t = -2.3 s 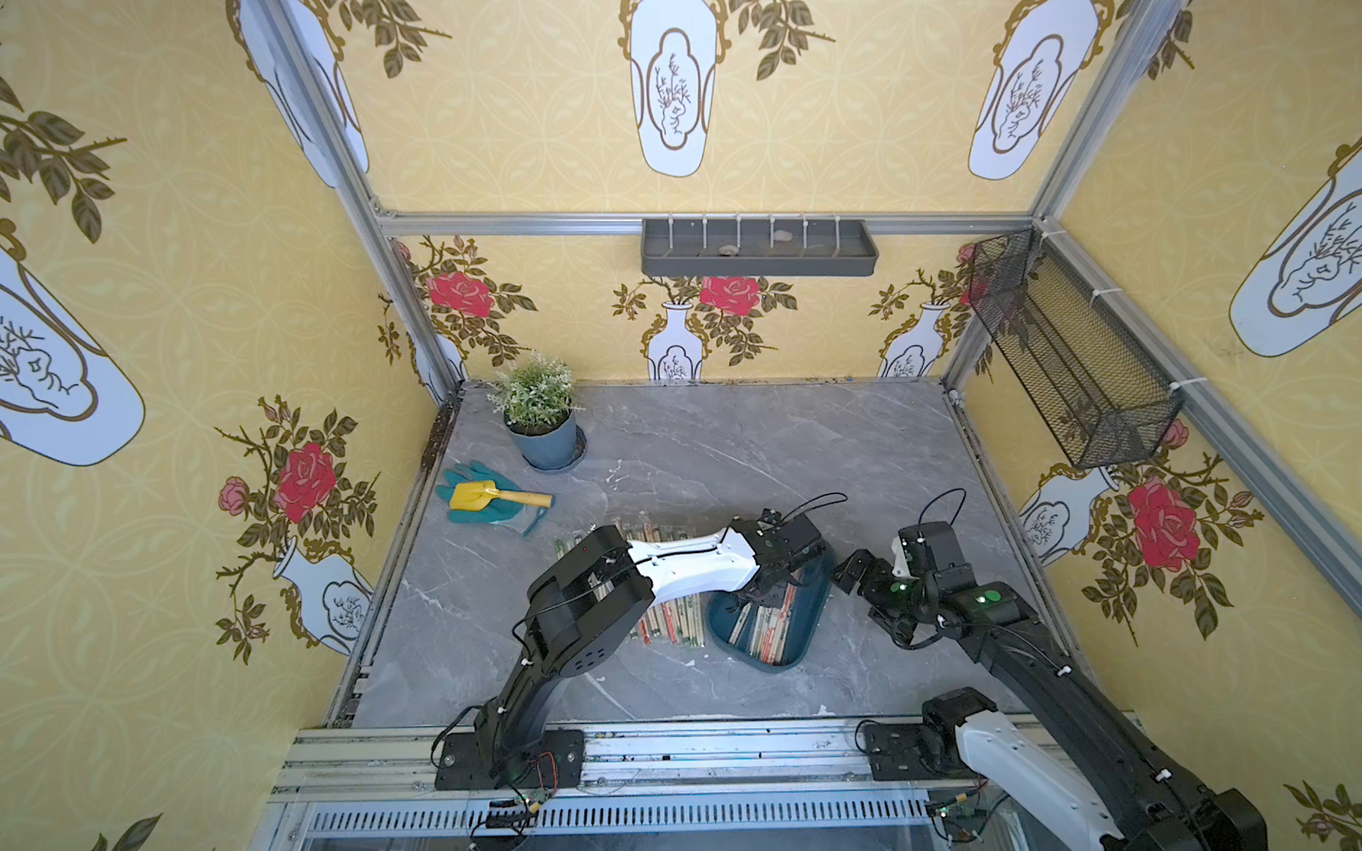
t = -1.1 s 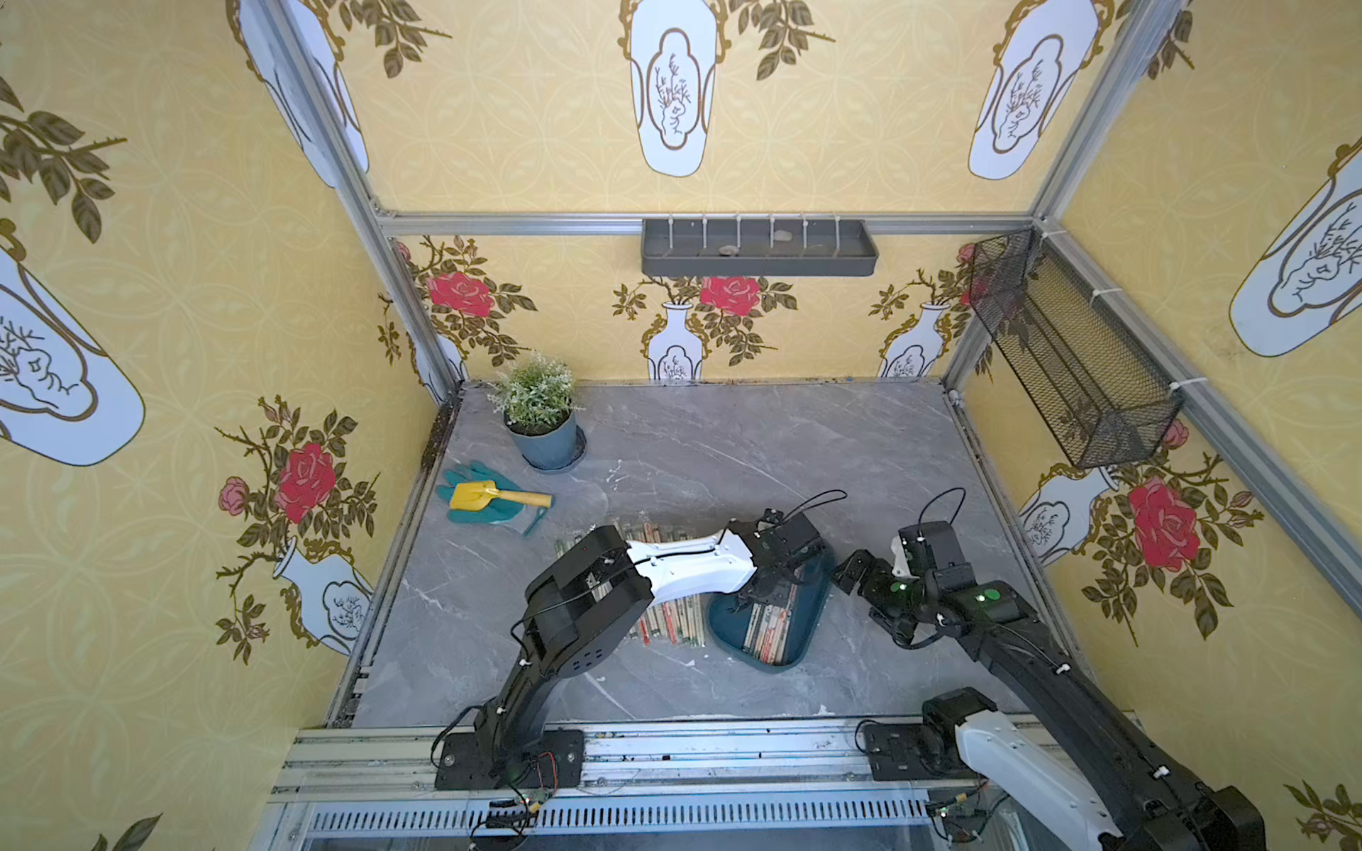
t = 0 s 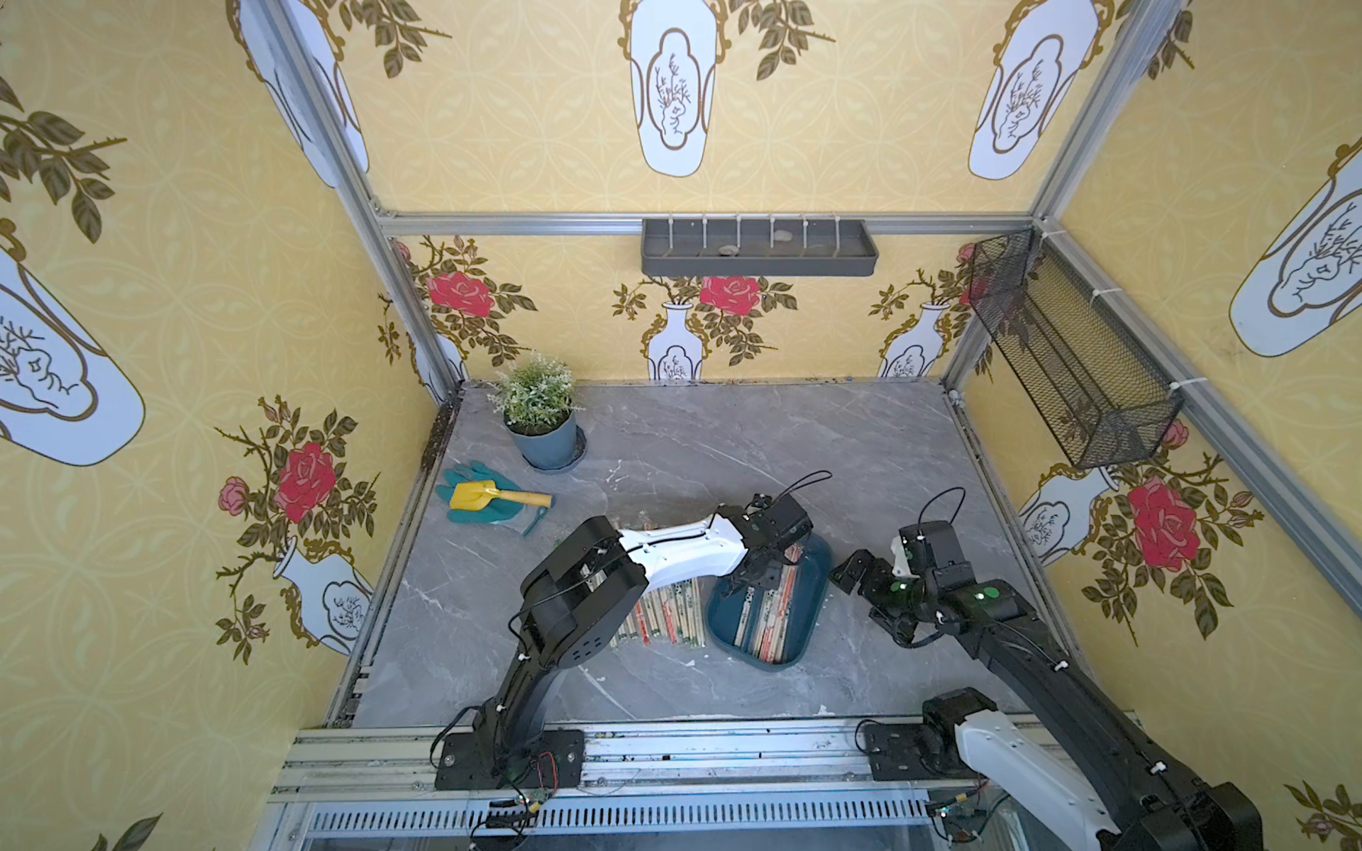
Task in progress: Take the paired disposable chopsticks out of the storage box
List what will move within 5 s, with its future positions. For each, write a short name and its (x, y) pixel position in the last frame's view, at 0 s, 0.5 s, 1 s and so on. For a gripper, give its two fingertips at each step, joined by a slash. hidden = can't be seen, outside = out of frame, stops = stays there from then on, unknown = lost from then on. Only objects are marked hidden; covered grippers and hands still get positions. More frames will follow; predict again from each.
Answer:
wrapped chopstick pair: (751, 596) (749, 596) (751, 596) (749, 592) (710, 575) (625, 569) (564, 587) stops
robot's left gripper: (745, 570)/(762, 574) (749, 574)/(764, 577) (757, 574)/(761, 575) (750, 574)/(753, 574) (738, 532)/(741, 532) (607, 555)/(610, 554) (543, 575)/(546, 574) (547, 576)/(555, 573) (564, 545)/(588, 537) (735, 534)/(761, 536) (752, 563)/(776, 567)
robot's right gripper: (830, 575)/(869, 611) (830, 575)/(869, 612) (831, 574)/(869, 611) (831, 574)/(869, 611) (829, 571)/(868, 608) (822, 557)/(859, 591) (798, 559)/(837, 588) (802, 555)/(841, 585) (809, 560)/(849, 590) (835, 566)/(874, 601) (835, 573)/(873, 608)

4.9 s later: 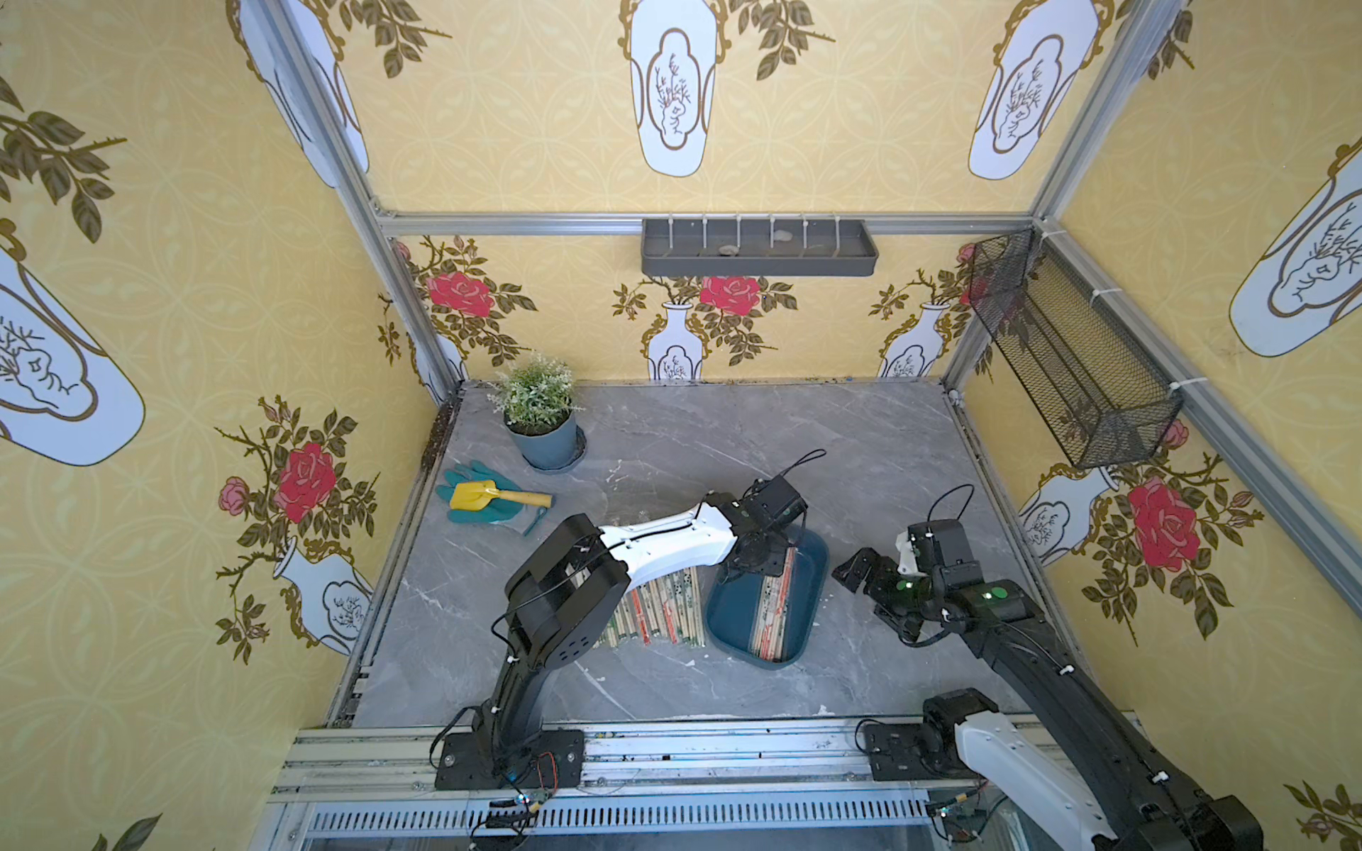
teal storage box: (766, 591) (773, 591) (780, 592) stops
wrapped chopstick pair: (764, 598) (770, 600) (775, 599) (780, 599) (785, 598) (773, 591) (773, 591) (773, 591) (768, 589) (749, 564) (702, 579)
wrapped chopstick pair: (779, 598) (787, 600) (794, 601) stops
robot's left gripper: (751, 559)/(775, 563) (765, 577)/(787, 582) (779, 566)/(803, 573) (776, 571)/(798, 578) (772, 573)/(788, 578) (760, 568)/(778, 573) (769, 567)/(789, 572) (770, 574)/(783, 578) (776, 574)/(779, 574) (755, 530)/(758, 531) (703, 551)/(706, 550)

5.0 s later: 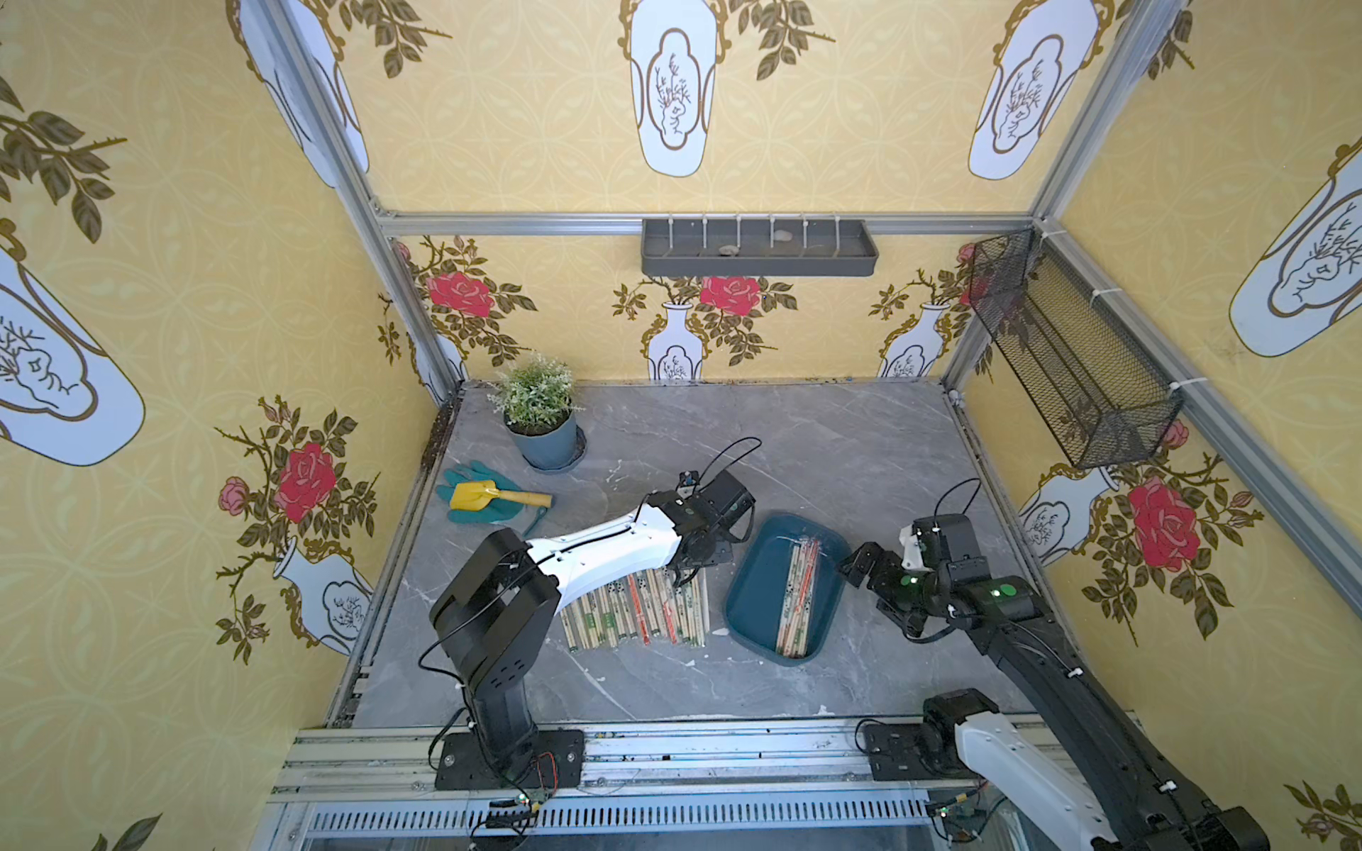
teal storage box: (787, 587) (787, 587) (787, 587) (791, 589) (807, 599) (824, 609) (834, 615) (834, 614) (832, 613) stops
wrapped chopstick pair: (792, 594) (792, 594) (792, 594) (795, 596) (810, 606) (825, 617) (834, 623) (834, 623) (830, 621) (811, 611) (811, 611)
wrapped chopstick pair: (798, 596) (798, 596) (798, 596) (801, 598) (816, 608) (831, 619) (841, 625) (840, 625) (838, 623) stops
robot's left gripper: (703, 551)/(706, 550) (709, 563)/(712, 563) (701, 564)/(719, 561) (727, 554)/(749, 551) (775, 557)/(798, 557) (790, 556)/(814, 564) (820, 568)/(842, 579) (812, 590)/(833, 600) (811, 598)/(832, 609) (793, 582)/(814, 593) (800, 594)/(822, 604)
robot's right gripper: (837, 567)/(876, 603) (838, 567)/(877, 603) (838, 567)/(877, 603) (840, 562)/(878, 598) (848, 553)/(884, 592) (869, 575)/(904, 621) (875, 588)/(913, 637) (875, 605)/(915, 655) stops

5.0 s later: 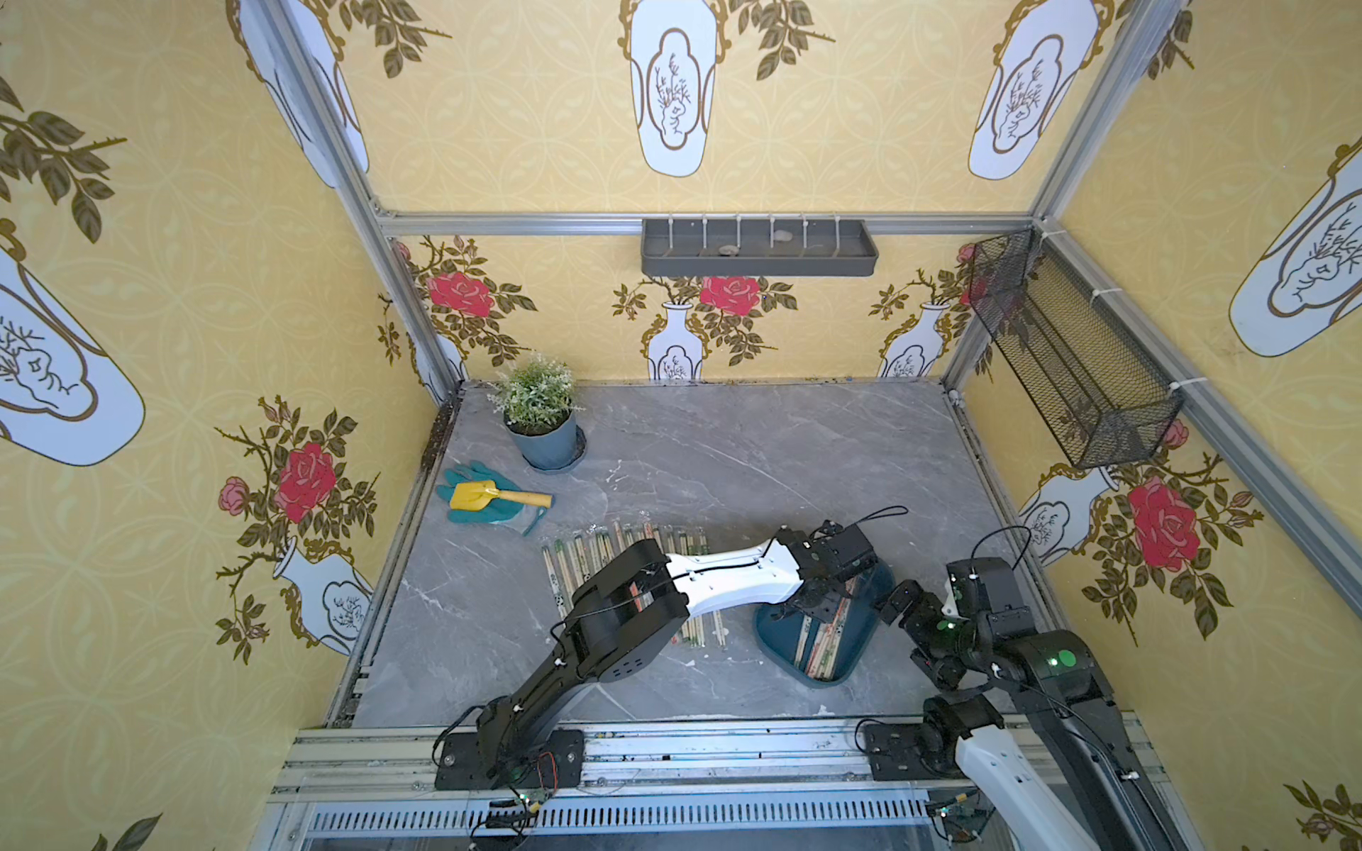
wrapped chopstick pair: (811, 611) (810, 610) (809, 608) (770, 560) (721, 568) (727, 575) stops
robot's left gripper: (800, 594)/(822, 604) (807, 598)/(815, 602) (816, 596)/(818, 598) (776, 528)/(779, 528) (723, 546)/(725, 546) (721, 563)/(723, 563) (725, 545)/(743, 540) (805, 554)/(821, 558) (838, 604)/(851, 610) (837, 610)/(847, 615) (827, 605)/(832, 608)

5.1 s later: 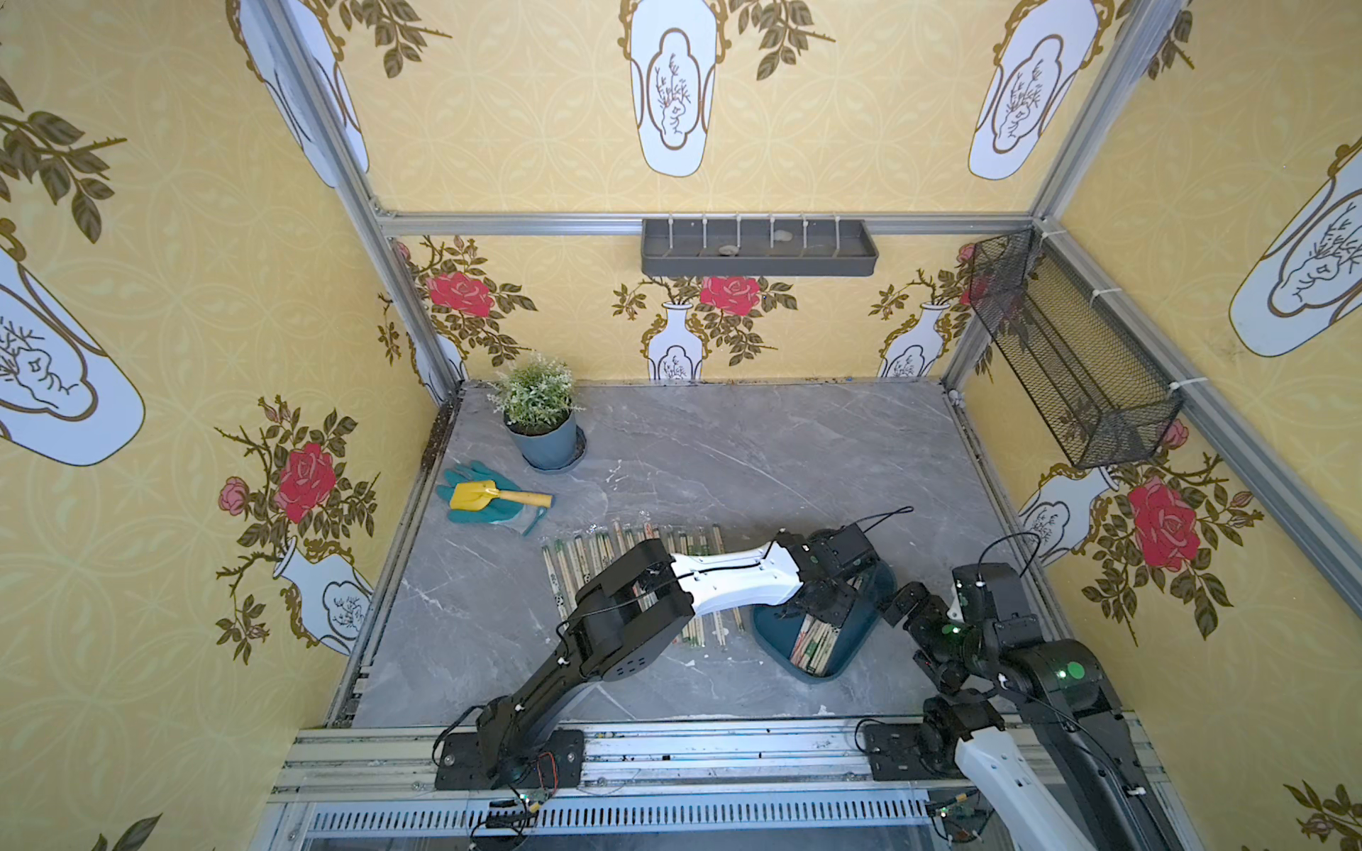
wrapped chopstick pair: (821, 611) (819, 603) (816, 598) (810, 598) (806, 600) (804, 600) (796, 591) (755, 580) (718, 585) stops
robot's left gripper: (828, 604)/(831, 606) (824, 578)/(828, 579) (821, 580)/(824, 581) (815, 576)/(818, 577) (808, 569)/(824, 575) (801, 577)/(816, 582) (812, 566)/(815, 567) (742, 540)/(745, 540) (714, 554)/(717, 553) (710, 563)/(727, 559) (753, 528)/(775, 528)

